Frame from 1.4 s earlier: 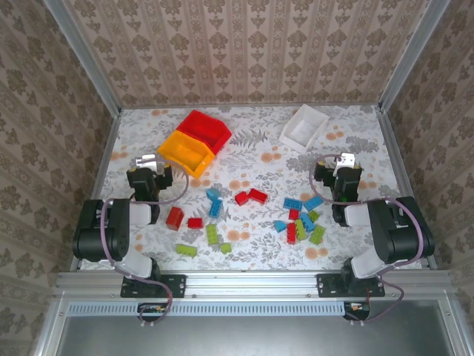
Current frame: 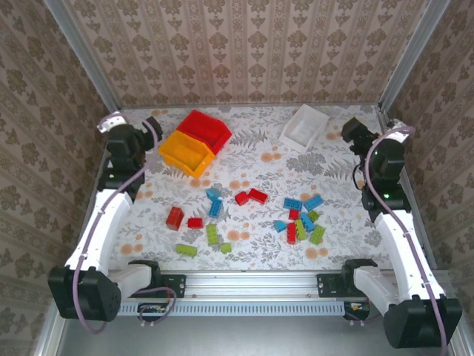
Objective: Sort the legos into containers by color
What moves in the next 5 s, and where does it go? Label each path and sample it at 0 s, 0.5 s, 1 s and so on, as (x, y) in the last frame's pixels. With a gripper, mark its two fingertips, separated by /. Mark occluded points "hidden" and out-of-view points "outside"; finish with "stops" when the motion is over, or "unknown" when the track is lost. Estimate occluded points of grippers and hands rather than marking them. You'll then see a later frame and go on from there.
yellow bin: (186, 154) (189, 154) (193, 155) (196, 155) (199, 155) (202, 156) stops
red bin: (205, 131) (210, 134) (215, 138) (222, 142) (229, 150) (236, 156) stops
white bin: (304, 128) (304, 128) (304, 128) (299, 133) (286, 144) (276, 154) (275, 155) stops
robot's left gripper: (126, 138)/(150, 123) (161, 168)/(176, 155) (174, 169)/(182, 163) (181, 163)/(183, 162) (187, 158)/(189, 158) (187, 159)/(190, 159) (189, 161)/(191, 161) (177, 161)/(192, 161) (160, 195)/(179, 195) (163, 213)/(181, 213) (170, 212)/(181, 212)
robot's right gripper: (352, 120)/(371, 135) (327, 136)/(342, 150) (315, 136)/(331, 148) (312, 133)/(324, 140) (311, 143)/(314, 144) (287, 156)/(290, 156) (285, 157)/(288, 157) (281, 152)/(293, 153) (263, 160)/(278, 159) (241, 197)/(254, 195) (241, 196)/(253, 195)

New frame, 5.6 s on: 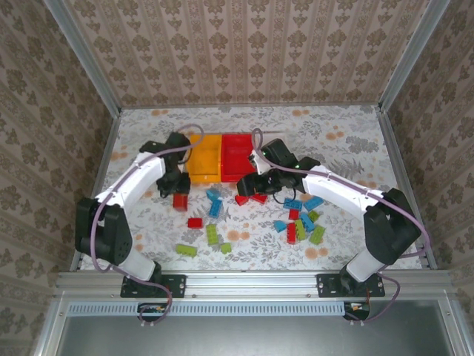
large red brick: (181, 200) (193, 159) (200, 148) (202, 154) hidden hidden hidden hidden hidden hidden hidden
blue brick: (313, 202) (313, 202) (313, 202) (313, 202) (313, 202) (313, 202) (312, 202) (282, 164) (269, 154) (267, 157) (267, 157)
robot's left gripper: (175, 194)/(182, 194) (187, 142)/(193, 141) (198, 144)/(204, 144) (195, 148)/(206, 149) (200, 140)/(216, 141) (235, 164)/(251, 168) (241, 176)/(256, 180) (234, 163)/(251, 166) (239, 145)/(258, 147) (219, 159)/(239, 161) (189, 217)/(209, 215)
robot's right gripper: (238, 191)/(251, 190) (228, 149)/(241, 150) (227, 149)/(240, 150) (232, 155)/(246, 156) (286, 168)/(301, 173) (313, 190)/(326, 200) (312, 197)/(318, 204) (286, 156)/(291, 158) (266, 147)/(273, 149) (265, 143)/(278, 147) (240, 186)/(255, 183)

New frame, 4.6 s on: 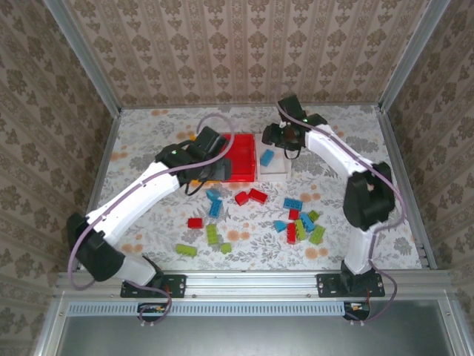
long green brick: (212, 234) (212, 234) (213, 233) (216, 228) (241, 157) (238, 159) (240, 165) (240, 165) (240, 165) (240, 165) hidden
blue brick: (293, 204) hidden hidden (293, 204) (293, 204) (293, 204) (293, 204) hidden (298, 202) (306, 193) (286, 173)
robot's left gripper: (205, 169)/(225, 169) (193, 224)/(213, 222) (206, 235)/(222, 232) (212, 227)/(219, 227) (237, 157)/(243, 156) (233, 159)/(245, 158) (228, 154)/(242, 154) (212, 186)/(226, 187) (214, 183)/(228, 184) (221, 177)/(235, 178) (233, 160)/(247, 161)
robot's right gripper: (266, 140)/(280, 144) (242, 203)/(257, 199) (246, 208)/(260, 203) (254, 199)/(268, 195) (274, 153)/(291, 156) (278, 156)/(297, 159) (290, 177)/(308, 181) (283, 208)/(305, 200) (290, 206)/(307, 197) (304, 195)/(312, 194) (279, 165)/(286, 165)

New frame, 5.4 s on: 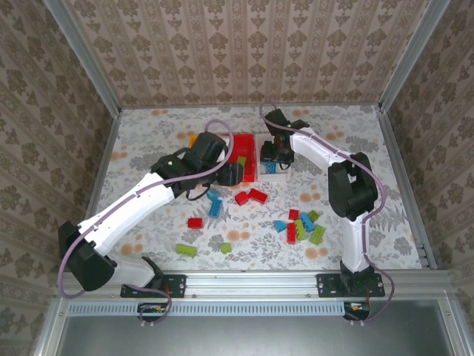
small red brick: (195, 222) (195, 222) (195, 222) (196, 223) (194, 198) (211, 159) (211, 164) (209, 168) hidden hidden hidden
robot's left gripper: (224, 171)/(239, 173) (178, 215)/(195, 208) (189, 231)/(197, 213) (194, 232)/(198, 218) (192, 203)/(195, 196) (207, 162)/(214, 158) (203, 163)/(215, 160) (204, 152)/(219, 149) (225, 190)/(239, 194) (231, 190)/(244, 194) (235, 188)/(248, 192)
robot's right gripper: (266, 159)/(279, 161) (246, 160)/(264, 158) (229, 199)/(244, 190) (229, 198)/(243, 189) (234, 191)/(250, 183) (244, 163)/(262, 159) (245, 166)/(263, 163) (257, 179)/(277, 176) (298, 213)/(315, 216) (304, 222)/(316, 224) (306, 223)/(314, 225)

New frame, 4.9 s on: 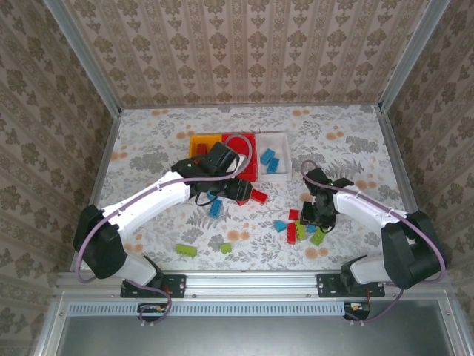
blue brick: (310, 223) (308, 214) (285, 170) (277, 153) (279, 154) (280, 154) (280, 154) (280, 154) hidden hidden hidden
small red brick: (241, 198) (241, 198) (241, 198) (241, 198) (241, 198) (241, 198) hidden hidden hidden hidden (210, 156)
robot's left gripper: (234, 188)/(247, 192) (239, 181)/(252, 184) (242, 163)/(256, 165) (237, 164)/(251, 165) (220, 177)/(236, 178) (231, 190)/(247, 194) (233, 192)/(247, 204) (239, 196)/(244, 201) (206, 168)/(213, 169) (198, 146)/(205, 146) (199, 150)/(211, 149)
robot's right gripper: (305, 223)/(315, 225) (306, 214)/(311, 215) (283, 171)/(286, 172) (273, 143)/(276, 144) (268, 142)/(280, 143) (262, 173)/(279, 173) (273, 190)/(289, 191) (273, 192)/(289, 193) (250, 184)/(265, 179) (231, 169)/(247, 163) (233, 172)/(250, 165)

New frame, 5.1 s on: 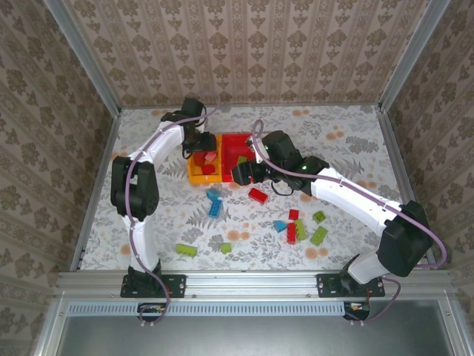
small green brick: (318, 217) (318, 217) (318, 217) hidden hidden hidden (233, 169) (233, 169) hidden hidden hidden
robot's left gripper: (199, 150)/(212, 149) (196, 144)/(212, 142) (238, 185)/(253, 189) (245, 187)/(259, 192) (229, 172)/(245, 175) (198, 164)/(215, 163) (199, 188)/(215, 187) (221, 190)/(238, 192) (243, 196)/(261, 189) (250, 203)/(265, 191) (256, 201)/(262, 195)
robot's right gripper: (234, 173)/(250, 167) (252, 185)/(270, 180) (312, 206)/(329, 217) (312, 211)/(323, 221) (282, 181)/(289, 184) (232, 159)/(239, 160) (226, 161)/(239, 164) (249, 159)/(263, 161) (285, 178)/(305, 179) (288, 182)/(307, 183) (289, 181)/(308, 182)

